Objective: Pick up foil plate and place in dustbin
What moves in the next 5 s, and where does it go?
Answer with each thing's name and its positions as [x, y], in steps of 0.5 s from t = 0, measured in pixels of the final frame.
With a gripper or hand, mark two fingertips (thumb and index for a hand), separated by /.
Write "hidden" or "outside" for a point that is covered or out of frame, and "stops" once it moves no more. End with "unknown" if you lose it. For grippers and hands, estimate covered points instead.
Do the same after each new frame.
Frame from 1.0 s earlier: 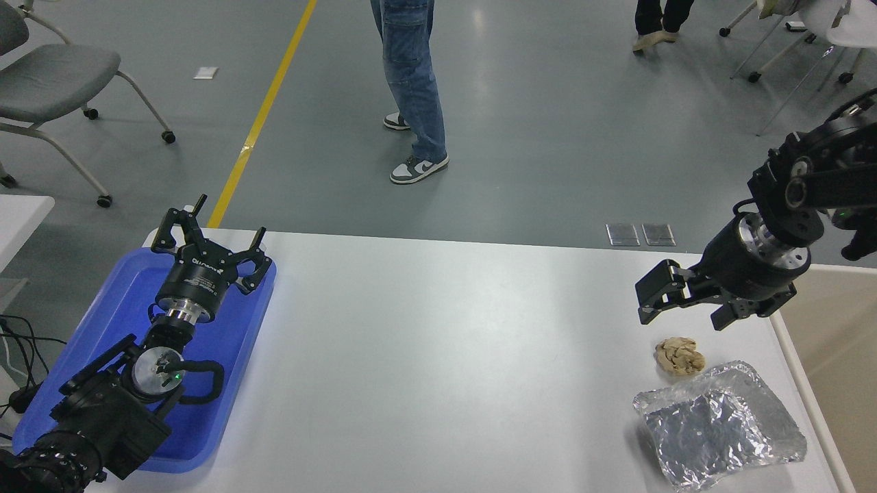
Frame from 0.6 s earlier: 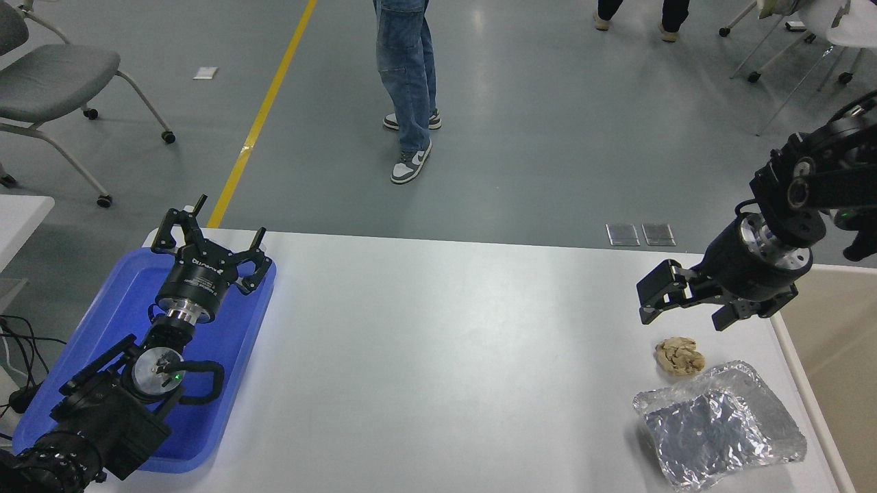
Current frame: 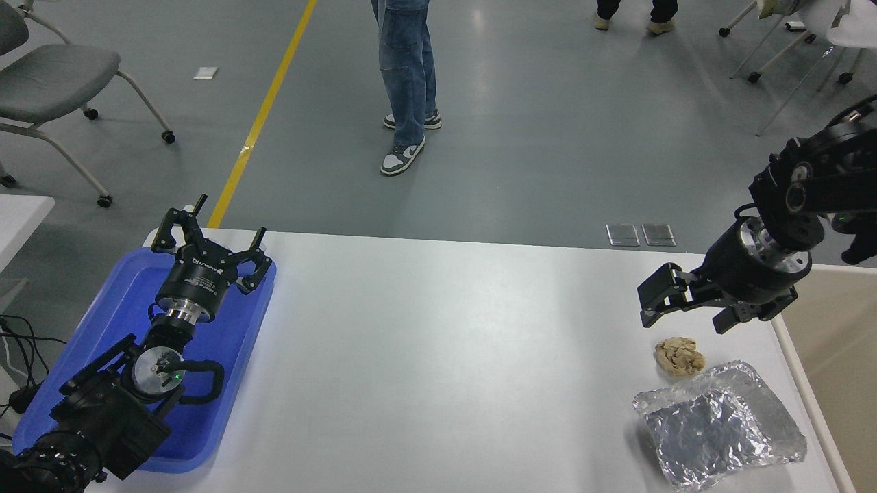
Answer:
silver foil plate: [718, 425] [718, 425] [718, 425] [718, 425] [718, 425] [718, 425] [718, 425] [718, 425] [706, 441] [721, 440] [747, 397]
bystander's hand: outside outside outside outside outside [107, 6]/[122, 13] [55, 15]/[72, 23] [58, 22]/[75, 40] [70, 56]/[77, 68] outside outside
robot's right gripper: [650, 319]/[718, 325] [652, 308]/[719, 315] [658, 293]/[724, 303] [701, 312]/[768, 329] [747, 372]/[813, 407] [734, 425]/[794, 473] [729, 445]/outside [737, 461]/[761, 484] [745, 466]/[750, 470] [763, 468]/[763, 468] [797, 418]/[797, 418]

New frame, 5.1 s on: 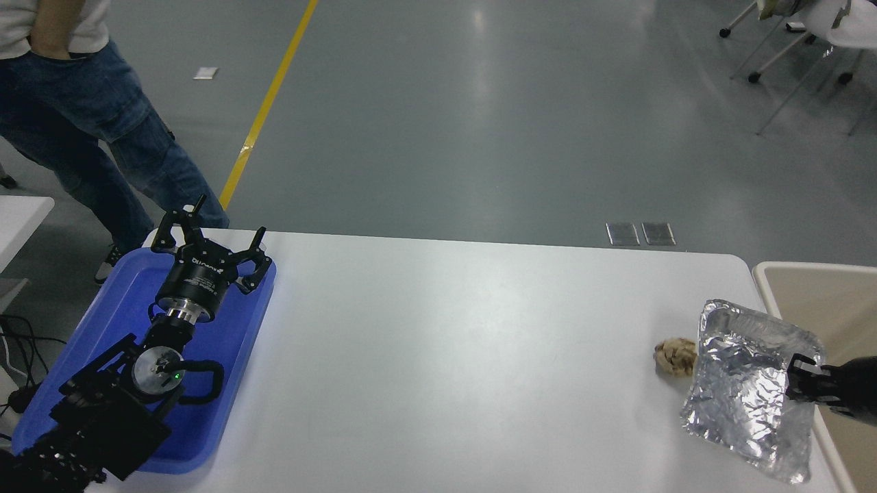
silver foil plate: [752, 389] [769, 298] [788, 230] [805, 215] [861, 227] [869, 306] [866, 348] [864, 364] hidden hidden hidden
robot's right gripper: [798, 394]/[798, 394] [811, 287]/[811, 287] [830, 216]/[830, 216] [860, 200]/[860, 200] outside outside outside outside outside [836, 219]/outside [729, 217]/[789, 233]

